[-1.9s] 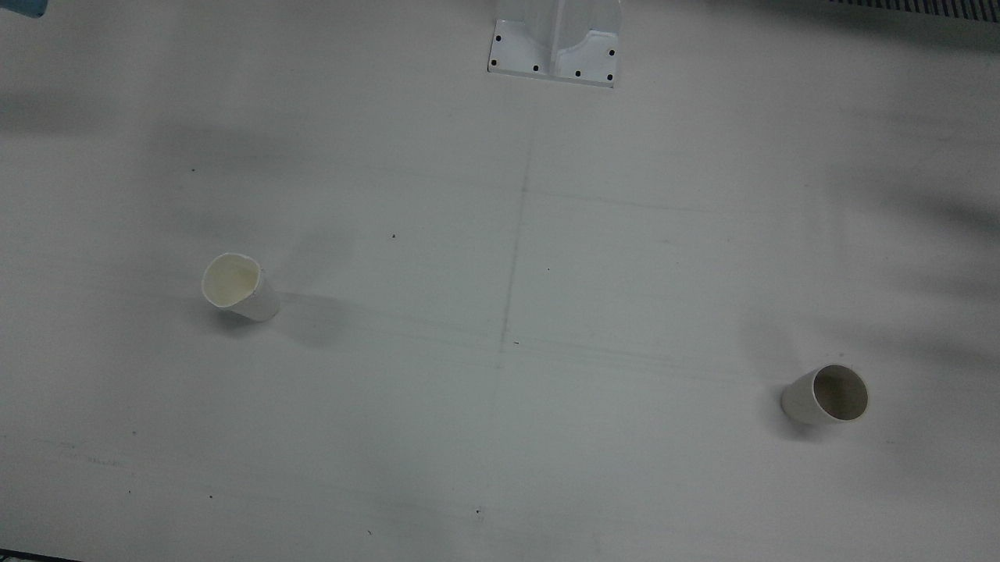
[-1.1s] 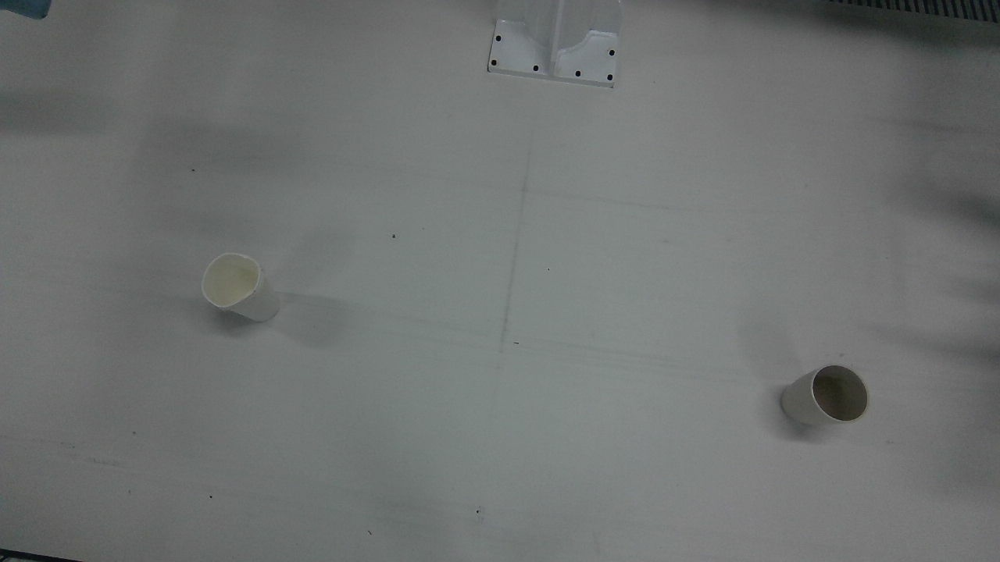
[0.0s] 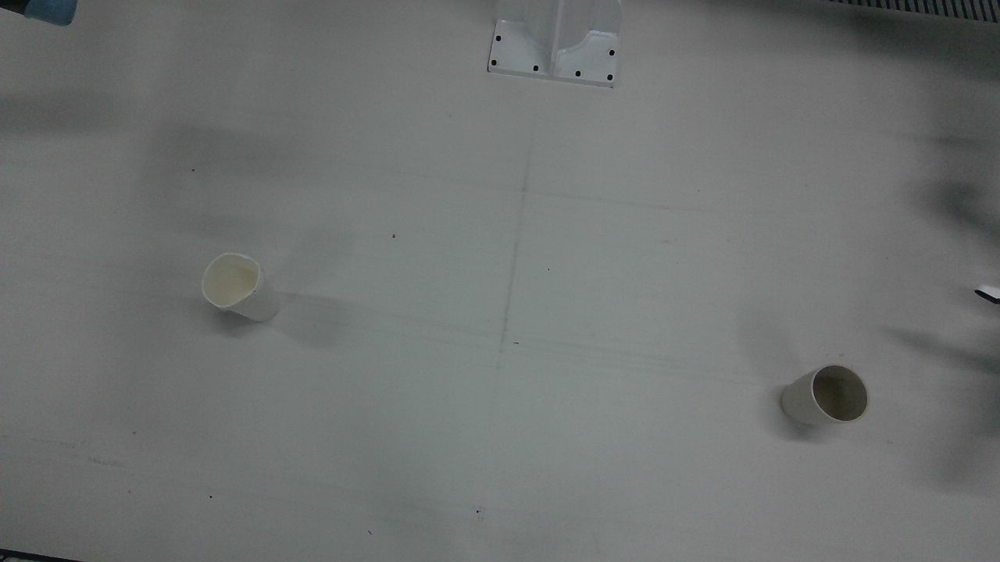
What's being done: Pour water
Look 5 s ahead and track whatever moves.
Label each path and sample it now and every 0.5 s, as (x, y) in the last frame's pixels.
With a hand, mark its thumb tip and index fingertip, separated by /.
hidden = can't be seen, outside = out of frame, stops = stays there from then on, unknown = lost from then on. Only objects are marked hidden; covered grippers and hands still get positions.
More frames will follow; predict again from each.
right robot hand: (977, 290)/(998, 461) (949, 305)/(997, 479) (920, 315)/(983, 490) (890, 313)/(945, 483) (860, 312)/(906, 476) (840, 313)/(882, 475) (836, 318)/(879, 483) (832, 324)/(876, 491) (824, 328)/(867, 495) (812, 332)/(852, 495) (800, 336)/(837, 495)

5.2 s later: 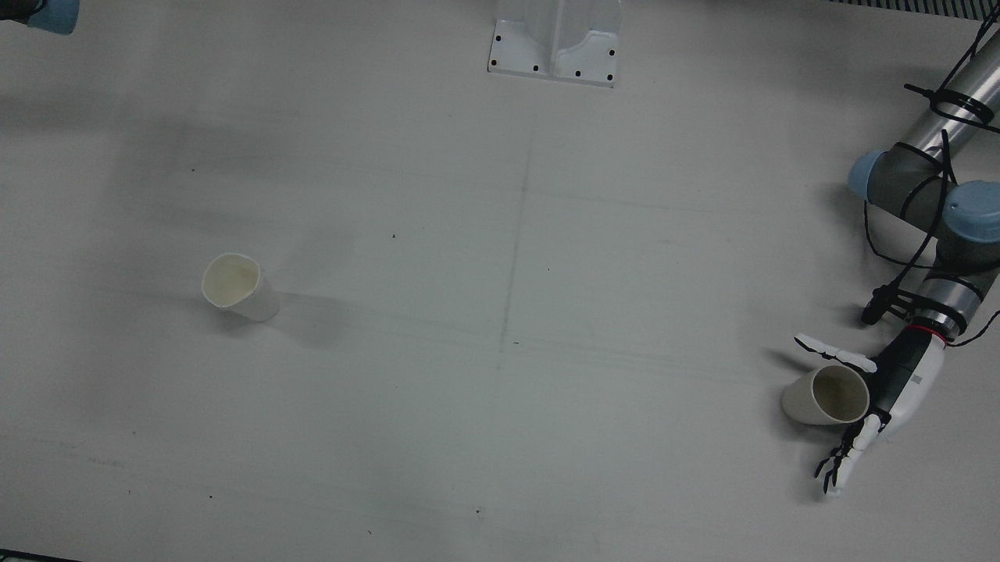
gray-beige cup: (825, 395) (827, 395) (830, 395) (834, 395) (842, 395) (862, 391) (888, 384) (914, 378) (932, 379) (949, 382) (961, 384)
left robot hand: outside outside outside outside outside outside outside (100, 223)/(0, 361) (153, 224)/(55, 360) (224, 224)/(127, 359) (273, 226)/(178, 360)
right robot hand: (795, 337)/(831, 495) (795, 354)/(817, 468) (794, 370)/(803, 441) (796, 378)/(799, 422) (804, 369)/(816, 418) (823, 361)/(839, 414) (848, 355)/(866, 409) (873, 348)/(893, 404) (892, 348)/(913, 406) (908, 350)/(931, 410) (920, 351)/(944, 412)

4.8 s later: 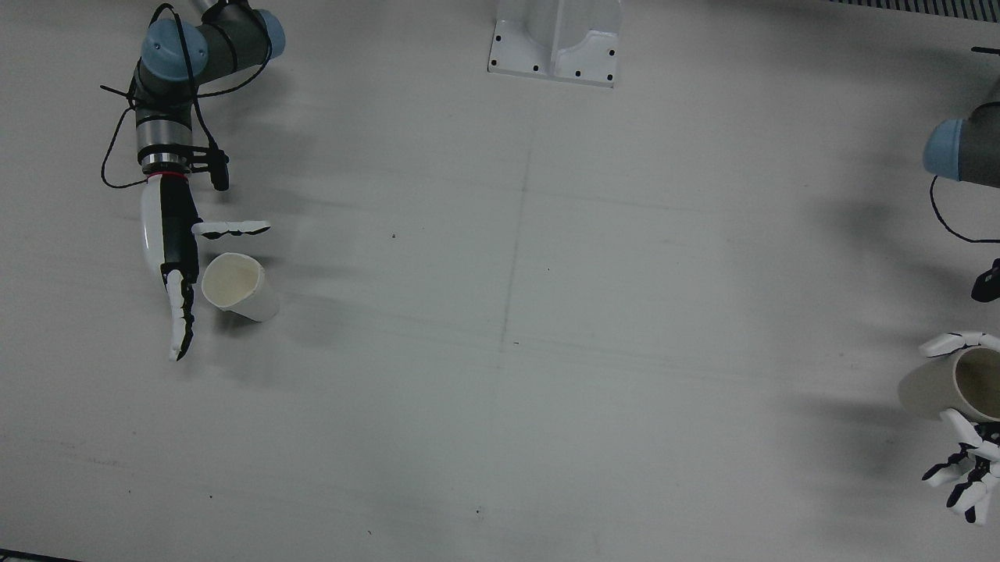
left robot hand: (270, 225)/(175, 359) (279, 227)/(185, 360) (281, 235)/(208, 349) (281, 244)/(233, 334) (281, 254)/(258, 319) (281, 252)/(250, 327) (280, 248)/(238, 338) (280, 251)/(246, 330) (281, 254)/(261, 312) (279, 253)/(261, 301) (273, 251)/(254, 292)

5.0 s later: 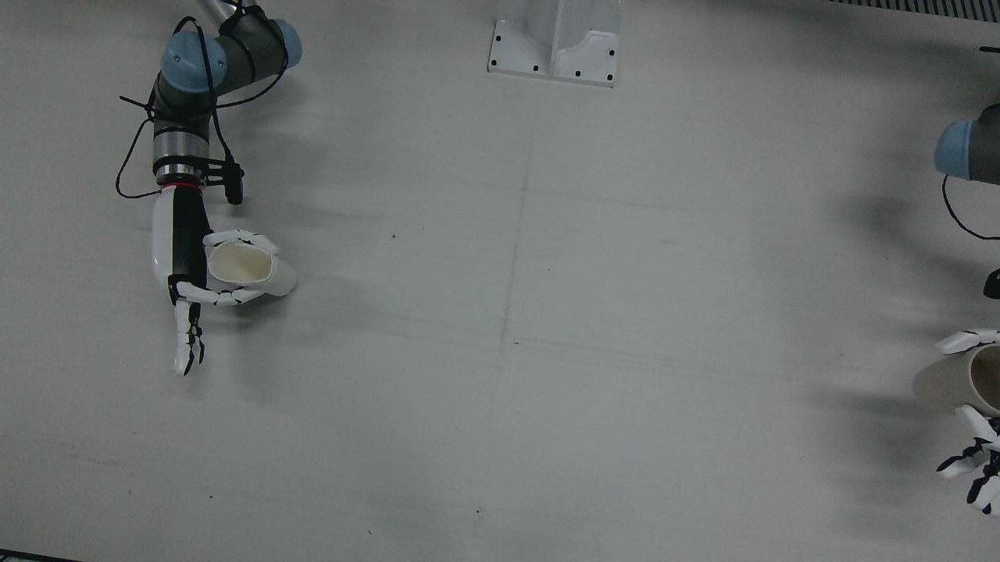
white paper cup: (252, 270) (188, 268) (133, 266) (184, 252) (235, 238) (301, 202) (353, 157) (364, 147) (377, 147) (264, 155) (151, 163)
gray-beige cup: (975, 379) (910, 357) (842, 332) (726, 284) (609, 236) (539, 208) (534, 205) (530, 201) (533, 202) (668, 275) (802, 348)
left robot hand: (278, 251)/(261, 292) (222, 248)/(195, 294) (174, 244)/(137, 294) (229, 225)/(192, 275) (283, 206)/(247, 256) (333, 161)/(318, 215) (359, 107)/(374, 171) (369, 96)/(394, 162) (380, 91)/(419, 153) (290, 113)/(301, 171) (201, 136)/(184, 189)
right robot hand: (936, 347)/(958, 407) (871, 320)/(883, 379) (804, 292)/(805, 349) (697, 246)/(688, 299) (591, 199)/(571, 248) (527, 172)/(500, 219) (522, 169)/(495, 215) (519, 164)/(491, 210) (522, 164)/(494, 211) (643, 235)/(629, 290) (764, 307)/(763, 368)

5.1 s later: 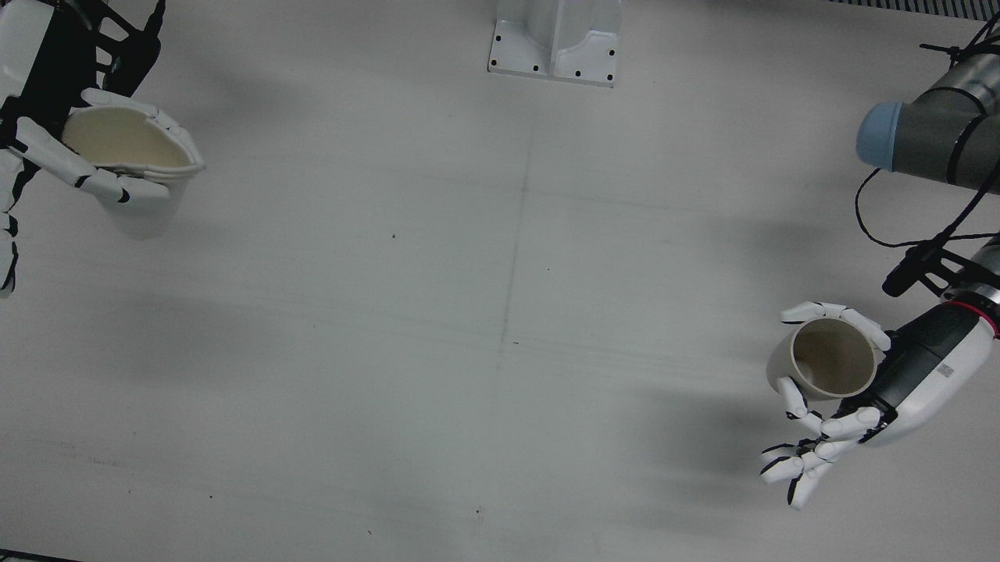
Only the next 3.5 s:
white paper cup: (134, 164) (90, 294) (45, 425) (5, 542) hidden hidden hidden hidden
gray-beige cup: (822, 359) (881, 364) (941, 369) (994, 374) (997, 379) stops
left robot hand: (187, 139)/(167, 192) (163, 170)/(119, 243) (138, 201)/(70, 293) (116, 230)/(28, 339) (121, 235)/(39, 336) (126, 239)/(49, 334) (131, 238)/(55, 335) (136, 237)/(61, 336)
right robot hand: (781, 317)/(783, 379) (843, 327)/(851, 386) (905, 336)/(919, 392) (962, 346)/(981, 399) (972, 351)/(991, 407) (979, 356)/(998, 414) (974, 359)/(990, 418) (969, 362)/(981, 421)

